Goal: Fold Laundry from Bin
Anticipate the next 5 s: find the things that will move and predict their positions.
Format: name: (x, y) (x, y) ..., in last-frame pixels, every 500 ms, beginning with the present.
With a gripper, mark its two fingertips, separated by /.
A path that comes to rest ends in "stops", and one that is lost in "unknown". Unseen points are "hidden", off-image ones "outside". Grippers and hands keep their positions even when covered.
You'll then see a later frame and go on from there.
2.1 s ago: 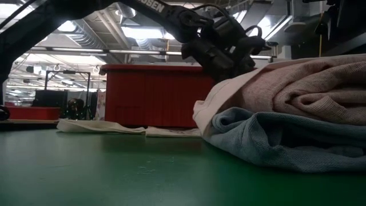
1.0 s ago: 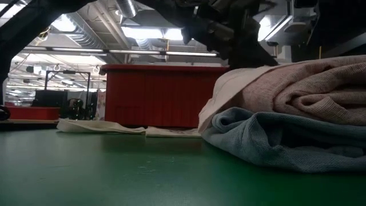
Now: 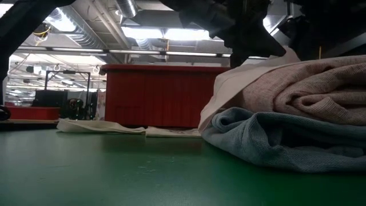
pale pink garment with tag: (262, 81) (263, 80) (268, 76) (272, 73) (273, 73) (274, 72) (274, 73) stops
robot's left gripper: (284, 52)/(284, 52) (279, 58)/(279, 58) (267, 71)/(270, 68) (240, 72)/(242, 70) (223, 68)/(223, 65) (216, 64)/(216, 61) (215, 65)/(217, 62) (187, 73)/(187, 70) (176, 44)/(176, 40) (148, 44)/(148, 41) (167, 72)/(169, 67)
robot's right gripper: (298, 54)/(288, 56) (293, 63)/(293, 63) (289, 38)/(289, 38) (295, 38)/(295, 38) (296, 34)/(296, 34) (301, 32)/(300, 33) (304, 31)/(296, 48) outside/(340, 24) outside/(317, 15) outside/(319, 18) (327, 4)/(314, 21)

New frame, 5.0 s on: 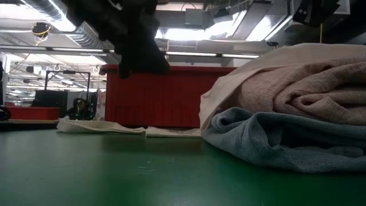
pale pink garment with tag: (277, 73) (277, 73) (277, 73) (277, 73) (277, 73) (277, 73) (277, 73) (277, 73) (286, 62) (297, 54) (312, 54)
robot's left gripper: (167, 72)/(169, 67) (184, 90)/(189, 79) (192, 118)/(202, 103) (199, 117)/(207, 103) (203, 109)/(206, 105) (197, 118)/(205, 108) (205, 121)/(212, 109) (212, 113)/(212, 113) (215, 70)/(215, 70) (247, 21)/(247, 21) (303, 21)/(303, 21)

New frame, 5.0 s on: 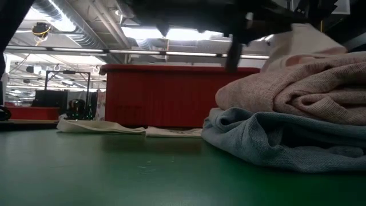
pale pink garment with tag: (312, 54) (315, 55) (316, 47) (315, 47) (319, 53) (321, 54) stops
robot's left gripper: (303, 21)/(303, 21) (317, 38)/(322, 29) (326, 2)/outside (328, 10)/outside outside (308, 26)/(311, 14) (281, 90)/(285, 81) (278, 59)/(281, 50) (272, 74)/(276, 68) (258, 90)/(263, 86) (266, 57)/(270, 51)
robot's right gripper: (323, 6)/(310, 22) (323, 6)/(310, 22) outside/(291, 3) outside/(301, 17) (349, 39)/(331, 53) (337, 42)/(322, 55) (318, 75)/(308, 79) (307, 49)/(298, 57) (316, 69)/(306, 75) (331, 74)/(321, 80) (312, 44)/(303, 53)

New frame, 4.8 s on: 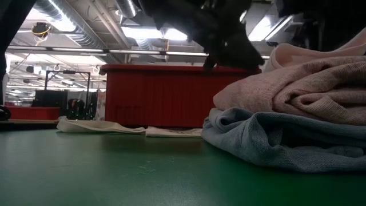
pale pink garment with tag: (321, 55) (321, 57) (321, 60) (321, 60) (321, 60) (321, 60) (321, 60) (321, 60) (321, 60) (328, 52) (324, 50)
robot's left gripper: (258, 71)/(263, 66) (278, 42)/(284, 33) (281, 64)/(287, 59) (286, 52)/(293, 45) (287, 51)/(294, 44) stops
robot's right gripper: (325, 59)/(315, 66) (320, 18)/(305, 35) outside/(342, 64) outside/(358, 38) outside outside outside outside outside (352, 23)/(353, 24) (297, 24)/(297, 26)

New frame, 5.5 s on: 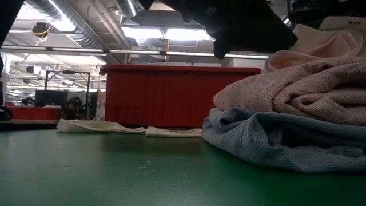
pale pink garment with tag: (317, 49) (315, 51) (314, 54) (312, 56) (312, 55) (311, 54) (309, 54) (308, 53) (307, 60) (306, 72) (306, 69)
robot's left gripper: (289, 48)/(295, 40) (281, 11)/outside (276, 30)/(282, 23) (274, 62)/(280, 57) (273, 62)/(279, 58) (276, 55)/(283, 50) (275, 57)/(282, 52) (276, 39)/(282, 32) (276, 36)/(282, 29) (275, 85)/(281, 82) (276, 53)/(282, 48)
robot's right gripper: (277, 55)/(278, 56) (263, 41)/(264, 42) (263, 53)/(264, 54) (264, 52)/(265, 55) (263, 30)/(268, 49) (261, 51)/(266, 62) (249, 84)/(257, 92) (252, 31)/(255, 46) (288, 10)/(283, 31) (321, 58)/(310, 75) (322, 21)/(310, 44)

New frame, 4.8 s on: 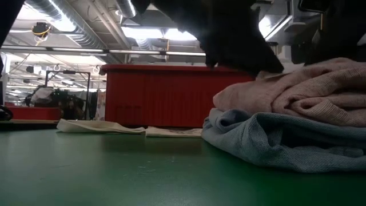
pale pink garment with tag: (306, 72) (307, 64) (306, 73) (305, 66) (307, 63) (309, 63) stops
robot's left gripper: (275, 76)/(281, 73) (277, 47)/(283, 41) (271, 88)/(276, 86) (272, 67)/(278, 63) (270, 62)/(276, 59) (260, 94)/(265, 93) (250, 39)/(253, 35) outside outside outside outside
robot's right gripper: (322, 45)/(310, 64) (307, 7)/(297, 29) (312, 71)/(305, 81) (307, 49)/(299, 62) (305, 59)/(298, 66) (307, 81)/(301, 85) (296, 20)/(288, 31) outside (214, 21)/(220, 24) (195, 67)/(201, 69) (193, 93)/(199, 93)

